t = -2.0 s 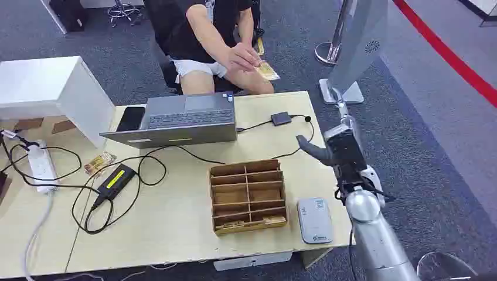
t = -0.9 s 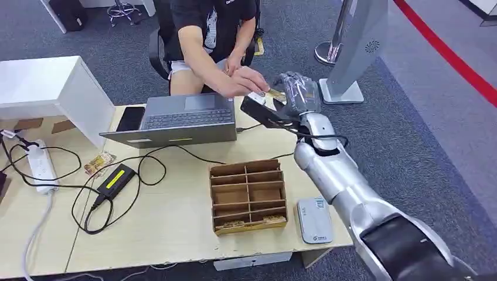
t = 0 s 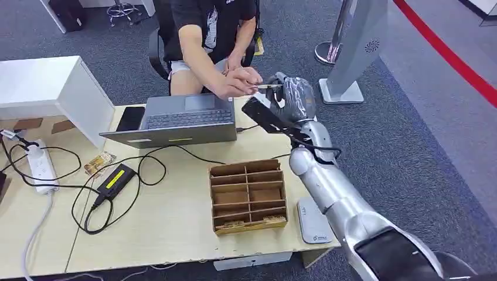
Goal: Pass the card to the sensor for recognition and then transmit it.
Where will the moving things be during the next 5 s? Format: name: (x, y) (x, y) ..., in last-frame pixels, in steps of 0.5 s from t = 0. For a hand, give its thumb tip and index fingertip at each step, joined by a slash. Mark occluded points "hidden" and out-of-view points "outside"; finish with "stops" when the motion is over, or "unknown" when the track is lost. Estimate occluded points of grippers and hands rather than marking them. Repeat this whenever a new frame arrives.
yellow printed card: (266, 86) (308, 133) (317, 150) (332, 175) (338, 178) (320, 186) (312, 194) (311, 179) (300, 123) (246, 86) hidden
robot hand: (270, 89)/(271, 80) (310, 137)/(307, 127) (318, 154)/(314, 145) (338, 175)/(333, 168) (342, 177)/(339, 169) (325, 184)/(320, 177) (317, 191)/(311, 184) (316, 176)/(312, 169) (306, 122)/(301, 114) (252, 89)/(246, 79) (230, 95)/(225, 85)
human hand on the left: (252, 88)/(261, 81) (231, 85)/(238, 76) (218, 66)/(221, 70) (209, 58)/(209, 66) (210, 54)/(210, 61) (213, 56)/(213, 64) (213, 56)/(213, 64) (217, 55)/(217, 65) (234, 53)/(237, 66) (235, 69)/(241, 72) (226, 83)/(235, 86)
human hand on the right: (226, 68)/(230, 77) (223, 71)/(223, 80) (220, 66)/(216, 77) (212, 60)/(208, 69) (212, 55)/(207, 63) (215, 57)/(212, 66) (215, 57)/(213, 67) (217, 57)/(216, 67) (226, 57)/(226, 66) stops

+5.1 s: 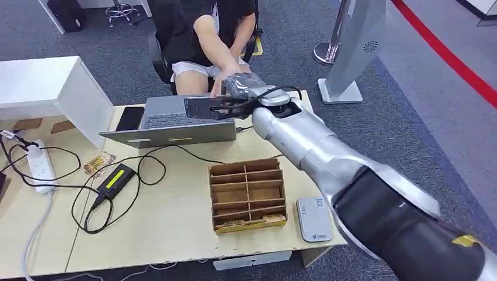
yellow printed card: hidden (217, 43) (202, 40) (188, 38) (181, 45) (191, 50) (200, 45) (189, 47) (175, 50) (184, 52) (190, 53)
robot hand: (228, 98)/(223, 88) (228, 98)/(224, 67) (258, 149)/(264, 108) (280, 196)/(289, 148) (273, 229)/(256, 187) (270, 234)/(248, 195) (269, 234)/(247, 196) (275, 232)/(260, 190) (268, 250)/(262, 203) (272, 243)/(264, 203) (276, 241)/(268, 202)
human hand on the left: (224, 85)/(233, 88) (210, 43)/(215, 47) (197, 39)/(198, 44) (184, 36)/(183, 42) (178, 40)/(177, 46) (189, 46)/(189, 52) (199, 42)/(200, 49) (187, 44)/(188, 51) (174, 46)/(172, 53) (183, 49)/(182, 57) (189, 49)/(189, 57)
human hand on the right: (228, 59)/(229, 68) (223, 59)/(223, 68) (205, 45)/(203, 53) (190, 36)/(186, 42) (182, 43)/(180, 48) (193, 47)/(192, 53) (203, 43)/(201, 50) (190, 44)/(188, 51) (175, 47)/(171, 54) (186, 49)/(181, 58) (192, 49)/(187, 57)

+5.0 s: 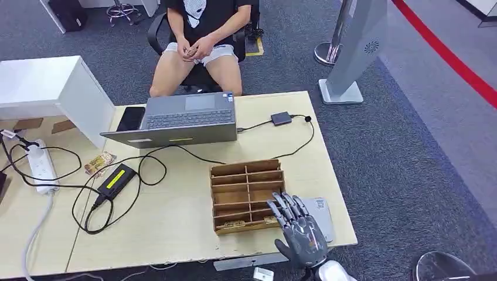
tan printed card: (274, 220) (276, 222) (282, 212) (287, 188) (274, 125) (254, 72) (237, 75) (241, 60) (228, 53) (200, 60) (192, 57)
robot hand: (276, 241)/(268, 202) (277, 234)/(271, 212) (283, 219)/(280, 211) (289, 197)/(287, 190) (278, 134)/(278, 123) (258, 79)/(258, 66) (242, 86)/(238, 65) (272, 85)/(275, 58) (329, 137)/(346, 110) (374, 210)/(400, 185) outside
human hand on the left: (189, 49)/(189, 57) (187, 49)/(187, 57) (187, 49)/(187, 57) (193, 54)/(192, 62) (220, 65)/(214, 82) (244, 71)/(239, 86) (237, 72)/(239, 81) (240, 59)/(239, 66) (226, 53)/(223, 59) (200, 56)/(196, 63) (194, 52)/(190, 59)
human hand on the right: (192, 49)/(187, 57) (189, 49)/(186, 58) (190, 49)/(186, 59) (198, 52)/(196, 61) (214, 61)/(215, 69) (227, 66)/(227, 75) (230, 67)/(228, 77) (226, 73)/(223, 81) (215, 69)/(212, 76) (202, 58)/(198, 65) (196, 55)/(193, 62)

